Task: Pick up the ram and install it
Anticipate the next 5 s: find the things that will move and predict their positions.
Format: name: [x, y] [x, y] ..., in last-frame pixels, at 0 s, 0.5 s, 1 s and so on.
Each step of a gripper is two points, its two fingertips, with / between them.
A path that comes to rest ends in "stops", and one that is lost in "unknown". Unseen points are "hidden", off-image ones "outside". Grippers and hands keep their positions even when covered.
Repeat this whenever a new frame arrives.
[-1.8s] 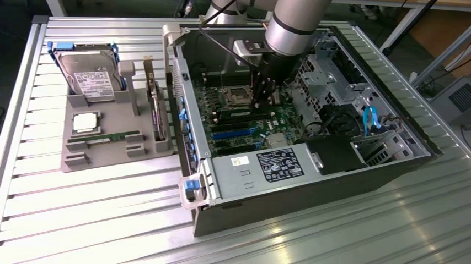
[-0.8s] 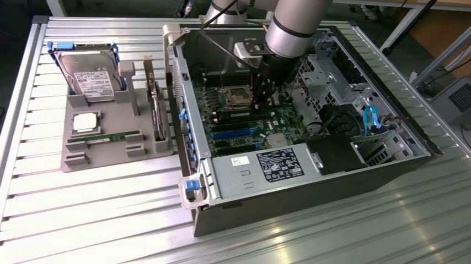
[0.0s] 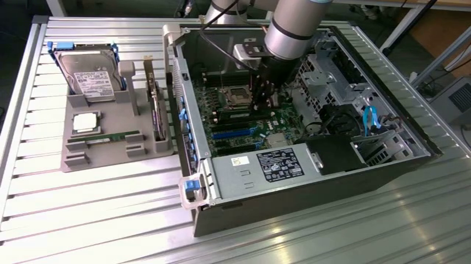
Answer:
black robot gripper: [254, 112]/[253, 110] [254, 113]/[253, 111] [254, 112]/[254, 110] [257, 109]/[256, 107] [263, 103]/[262, 101] [271, 103]/[270, 101] [274, 103]/[273, 100] [277, 102]/[276, 100] [280, 102]/[279, 99] [283, 101]/[282, 99] [286, 100]/[286, 98]

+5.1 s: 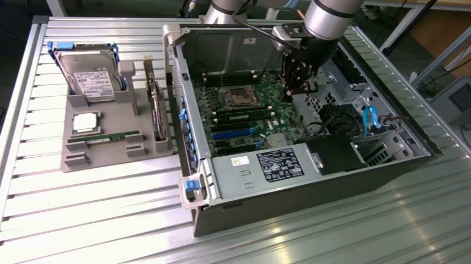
black robot gripper: [287, 100]/[286, 98] [282, 102]/[281, 100] [277, 105]/[276, 102] [275, 107]/[274, 104] [273, 108]/[272, 106] [271, 107]/[270, 104] [260, 107]/[259, 105] [248, 109]/[247, 106] [238, 110]/[237, 108] [238, 110]/[238, 108] [242, 109]/[241, 107]

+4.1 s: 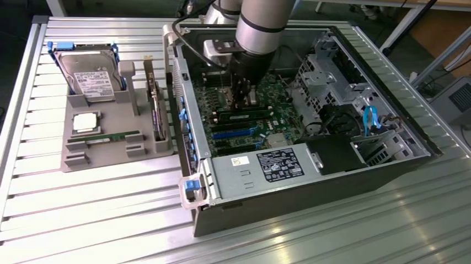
black robot gripper: [235, 111]/[235, 109] [239, 110]/[238, 107] [243, 109]/[242, 106] [247, 107]/[246, 105] [250, 106]/[249, 104] [258, 104]/[257, 101] [264, 102]/[263, 99] [270, 100]/[269, 98] [277, 94]/[276, 91] [282, 89]/[281, 87] [284, 87]/[283, 85]

